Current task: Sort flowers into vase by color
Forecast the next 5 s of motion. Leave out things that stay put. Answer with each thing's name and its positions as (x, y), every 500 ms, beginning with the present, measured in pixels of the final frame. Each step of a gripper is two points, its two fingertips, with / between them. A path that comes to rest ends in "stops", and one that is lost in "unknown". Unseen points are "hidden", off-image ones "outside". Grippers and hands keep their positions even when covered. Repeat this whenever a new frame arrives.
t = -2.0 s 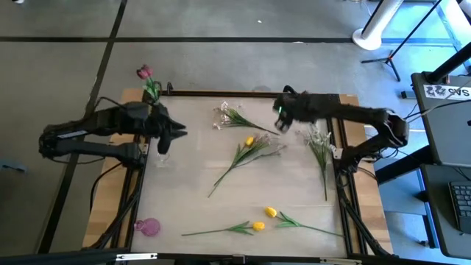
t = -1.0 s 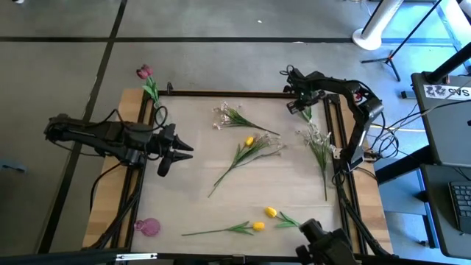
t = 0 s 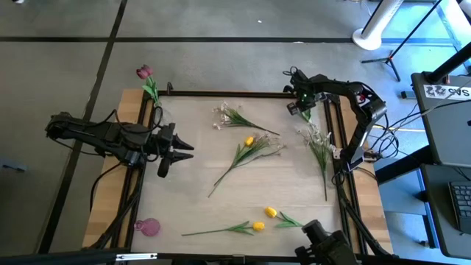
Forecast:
dark red tulip: (307, 116) (302, 117) (283, 101) (249, 127) (245, 129) (241, 132) (224, 125) (187, 102) (148, 83) (137, 79) (132, 77)
robot's left gripper: (194, 150)/(193, 156) (194, 148)/(193, 155) (200, 145)/(199, 152) (224, 139)/(224, 149) (237, 133)/(238, 146) (242, 132)/(243, 143) (240, 132)/(240, 133) (200, 100)/(200, 101) (145, 74)/(145, 74) (131, 67)/(132, 67) (127, 68)/(128, 68)
robot's right gripper: (303, 110)/(304, 110) (296, 110)/(297, 110) (268, 98)/(268, 98) (242, 125)/(242, 125) (237, 132)/(237, 132) (236, 134)/(236, 134) (238, 137)/(238, 129) (251, 153)/(251, 137) (249, 157)/(250, 142) stops

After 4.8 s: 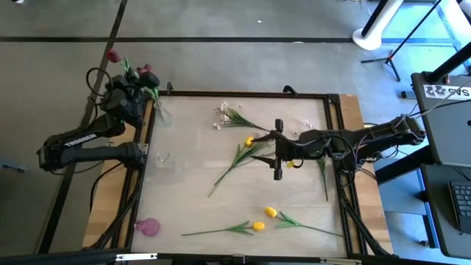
dark red tulip: (132, 77) (132, 79) (138, 83) (144, 87) (146, 89) (144, 89) (149, 91) stops
robot's left gripper: (129, 68)/(130, 68) (128, 70)/(129, 70) (130, 73)/(130, 73) (142, 78)/(143, 78) (140, 80)/(147, 80) (136, 79)/(144, 79) (149, 84)/(157, 84) (174, 98)/(180, 100) (188, 128)/(190, 134) (202, 155)/(202, 163) (222, 154)/(224, 162)
robot's right gripper: (250, 157)/(251, 142) (250, 156)/(251, 142) (250, 157)/(251, 143) (250, 157)/(251, 143) (251, 157)/(251, 143) (251, 158)/(251, 144) (249, 160)/(250, 146) (252, 160)/(253, 147) (253, 164)/(254, 151) (248, 170)/(248, 158) (256, 165)/(257, 153)

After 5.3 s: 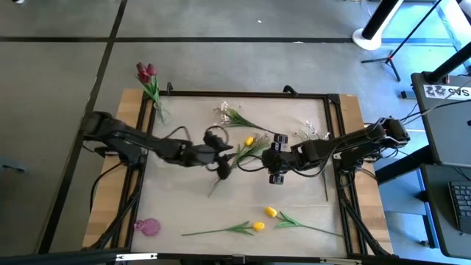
yellow tulip: (235, 161) (235, 161) (235, 161) (216, 146) (193, 132) (163, 125) (166, 129) (165, 128) (164, 140) (163, 155) (163, 155)
robot's left gripper: (234, 148)/(237, 154) (242, 141)/(246, 145) (244, 145)/(247, 148) (243, 133)/(243, 133) (202, 116)/(202, 116) (161, 111)/(161, 112) (170, 120)/(171, 121) (163, 112)/(168, 116) (163, 124)/(166, 131) (165, 144)/(168, 153) (173, 150)/(175, 159)

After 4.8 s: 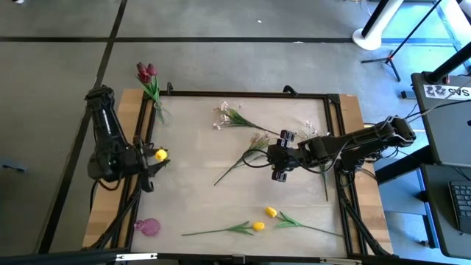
yellow tulip: (161, 158) (166, 152) (168, 148) (168, 148) (169, 147) (170, 146) stops
robot's left gripper: (168, 151)/(170, 160) (186, 148)/(187, 156) (184, 138)/(186, 146) (174, 138)/(176, 146) (170, 140)/(172, 148) (158, 140)/(160, 147) (170, 159)/(167, 166) (188, 203)/(183, 213) (198, 229)/(195, 238) (216, 239)/(215, 248) (231, 223)/(233, 231)
robot's right gripper: (267, 160)/(270, 149) (267, 160)/(270, 149) (268, 161)/(270, 150) (268, 162)/(270, 151) (268, 162)/(270, 151) (268, 162)/(271, 151) (267, 163)/(270, 152) (267, 164)/(269, 152) (269, 172)/(272, 160) (275, 191)/(278, 179) (273, 195)/(277, 183)

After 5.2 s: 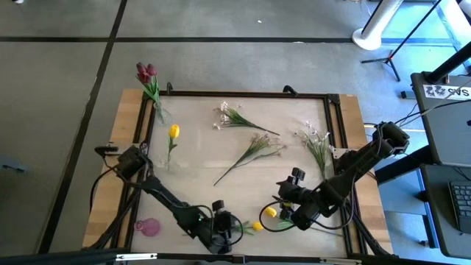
yellow tulip: (232, 229) (228, 233) (224, 223) (214, 208) (204, 194) (204, 188) (216, 193) (219, 194) (222, 192) (225, 194) (228, 196)
robot's left gripper: (236, 222)/(237, 229) (232, 231)/(232, 236) (229, 222)/(229, 222) (196, 174)/(196, 174) (197, 165)/(197, 165) (209, 188)/(209, 188) (217, 190)/(217, 190) (218, 193)/(220, 199) (224, 193)/(224, 193) (222, 193)/(222, 193) (225, 201)/(225, 201)
robot's right gripper: (273, 196)/(277, 185) (273, 198)/(277, 186) (274, 199)/(277, 187) (273, 197)/(277, 186) (246, 192)/(249, 178) (219, 200)/(218, 186) (216, 192)/(216, 191) (217, 192)/(217, 192) (217, 193)/(217, 193) (236, 199)/(237, 192) (224, 202)/(224, 192)

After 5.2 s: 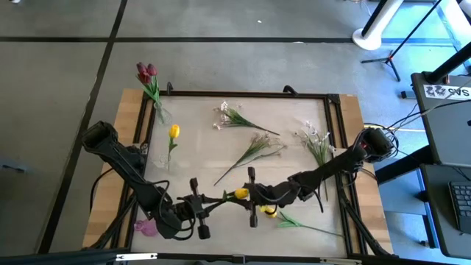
yellow tulip: (229, 197) (231, 200) (234, 200) (238, 198) (239, 197) (208, 187) (168, 164) (158, 155) (156, 151) (149, 143) (144, 137)
robot's left gripper: (225, 201)/(225, 201) (232, 197)/(233, 203) (239, 196)/(240, 202) (245, 193)/(246, 199) (249, 196)/(249, 196) (222, 193)/(222, 193) (171, 166)/(171, 166) (158, 147)/(158, 147) (202, 175)/(202, 175) (168, 147)/(168, 147) (147, 141)/(147, 141)
robot's right gripper: (225, 198)/(225, 195) (229, 197)/(229, 197) (233, 198)/(233, 198) (243, 196)/(243, 196) (242, 194)/(242, 192) (259, 211)/(259, 194) (272, 222)/(274, 205) (272, 220)/(275, 203) (272, 216)/(275, 199) (272, 215)/(276, 199) (266, 189)/(274, 174)

